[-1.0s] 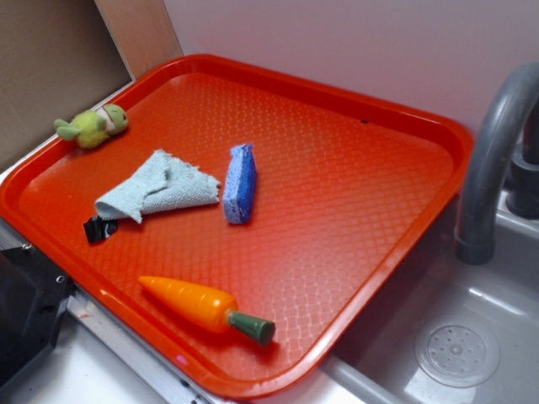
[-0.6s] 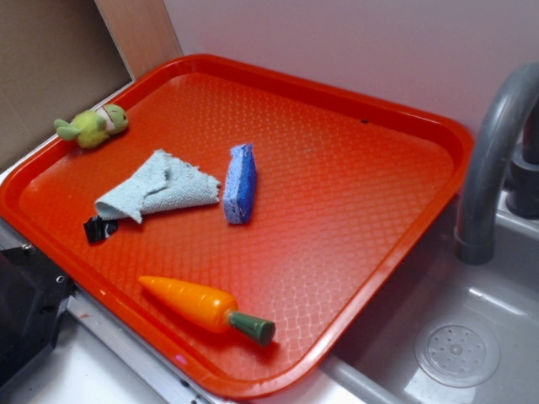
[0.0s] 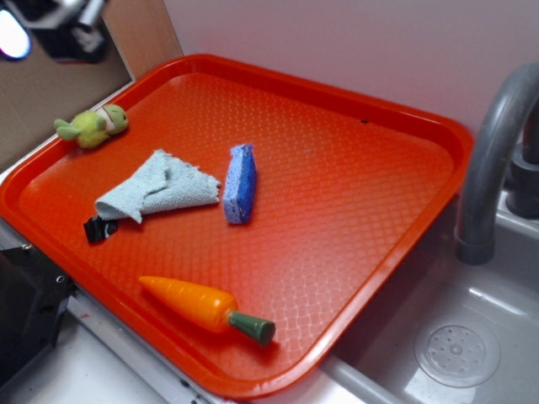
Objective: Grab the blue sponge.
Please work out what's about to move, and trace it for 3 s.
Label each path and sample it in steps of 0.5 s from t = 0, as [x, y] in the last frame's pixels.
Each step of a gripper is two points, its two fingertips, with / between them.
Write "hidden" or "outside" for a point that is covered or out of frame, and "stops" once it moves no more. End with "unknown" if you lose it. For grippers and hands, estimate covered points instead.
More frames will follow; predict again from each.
blue sponge: [240, 184] [240, 184] [240, 184] [240, 184] [224, 179] [195, 143] [171, 82]
black robot gripper: [10, 57]/[76, 61] [107, 103]/[177, 100] [168, 149]/[234, 153] [202, 181]/[262, 189] [202, 188]/[244, 198] [180, 154]/[211, 167] [157, 94]/[179, 109]

